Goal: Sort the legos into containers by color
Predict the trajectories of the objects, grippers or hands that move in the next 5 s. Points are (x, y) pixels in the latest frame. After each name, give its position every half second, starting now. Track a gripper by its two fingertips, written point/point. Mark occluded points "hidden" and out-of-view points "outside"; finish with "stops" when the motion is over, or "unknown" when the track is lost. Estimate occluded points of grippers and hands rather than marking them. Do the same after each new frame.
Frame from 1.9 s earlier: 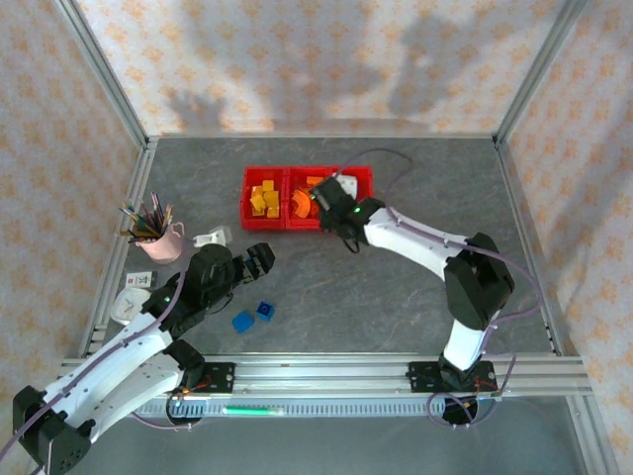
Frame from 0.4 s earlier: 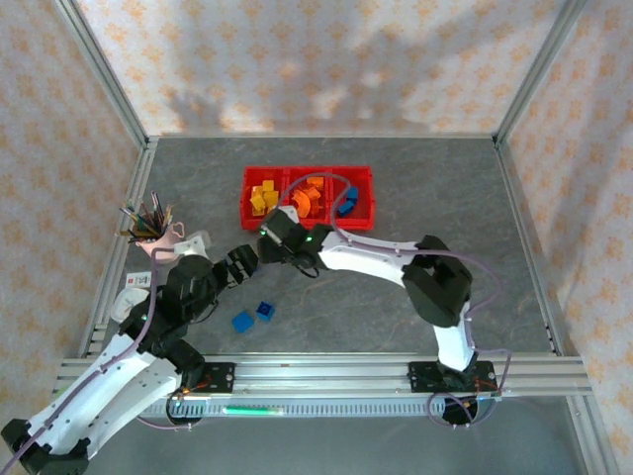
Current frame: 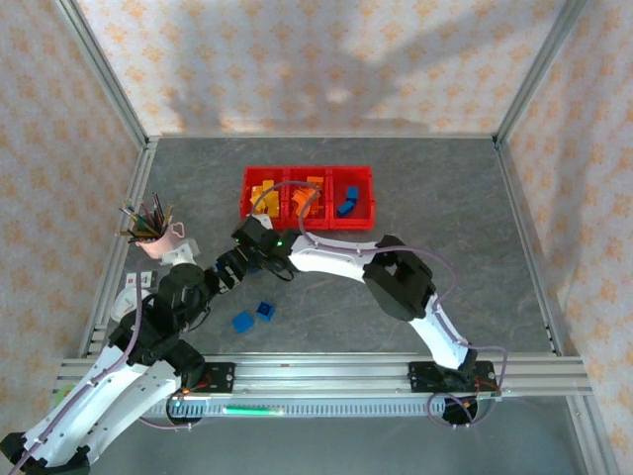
small blue lego brick: (254, 269) hidden hidden hidden hidden hidden (340, 191) stops
left gripper: (239, 249)/(248, 265) (237, 251)/(246, 266) (240, 250)/(249, 265) (258, 242)/(267, 256) (276, 234)/(283, 248) (275, 229)/(281, 242) (251, 239)/(260, 254) (237, 247)/(246, 262) (223, 255)/(232, 270) (214, 261)/(223, 275) (219, 256)/(227, 271)
right gripper: (253, 273)/(248, 259) (255, 274)/(251, 263) (257, 274)/(253, 263) (300, 235)/(297, 224) (340, 199)/(338, 187) (333, 198)/(333, 182) (282, 249)/(280, 233) (258, 262)/(254, 247) (234, 275)/(229, 261) (221, 281)/(215, 269) (238, 272)/(233, 260)

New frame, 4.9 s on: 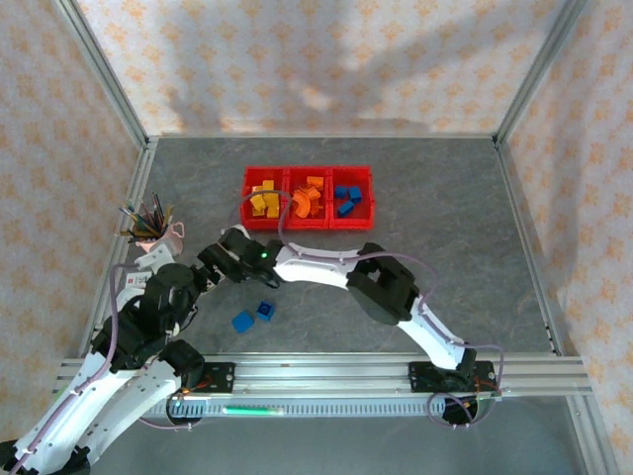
left gripper: (212, 261)/(221, 276) (248, 237)/(255, 252) (281, 224)/(287, 238) (285, 223)/(290, 237) (285, 225)/(290, 238) (264, 240)/(272, 255) (246, 252)/(255, 267) (238, 254)/(247, 268) (238, 254)/(247, 268) (238, 254)/(247, 268) (252, 248)/(261, 263)
right gripper: (224, 280)/(218, 268) (298, 239)/(294, 227) (340, 201)/(337, 191) (334, 201)/(332, 188) (324, 205)/(324, 187) (292, 257)/(289, 239) (268, 304)/(261, 286) (259, 333)/(250, 315) (263, 327)/(255, 311) (267, 321)/(260, 308) (302, 277)/(297, 264)

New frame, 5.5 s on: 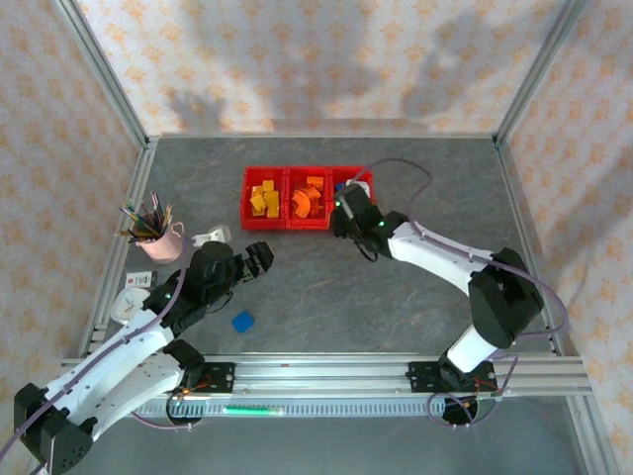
left gripper: (265, 242)/(273, 257) (278, 232)/(285, 247) (281, 227)/(287, 242) (268, 231)/(275, 245) (246, 242)/(255, 255) (230, 249)/(239, 262) (226, 251)/(236, 264) (226, 251)/(235, 264) (230, 249)/(240, 263) (252, 238)/(262, 253) (274, 229)/(281, 244)
right gripper: (335, 236)/(332, 223) (342, 203)/(340, 191) (334, 199)/(333, 184) (309, 227)/(307, 208) (274, 286)/(268, 268) (248, 341)/(237, 323) (239, 348)/(228, 332) (242, 340)/(231, 325) (256, 321)/(247, 304) (307, 262)/(301, 246) (336, 216)/(333, 200)

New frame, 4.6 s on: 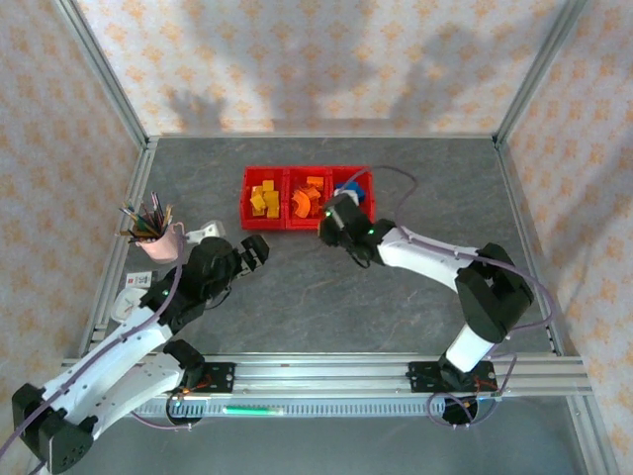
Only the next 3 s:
left gripper: (260, 235)/(269, 249) (279, 228)/(286, 241) (284, 221)/(290, 235) (220, 196)/(230, 214) (187, 216)/(223, 215) (172, 225)/(219, 215) (170, 225)/(219, 214)
right gripper: (323, 242)/(318, 228) (341, 206)/(338, 190) (336, 193)/(336, 173) (410, 194)/(473, 206) (422, 212)/(476, 228) (426, 217)/(478, 236) (425, 215)/(478, 235)

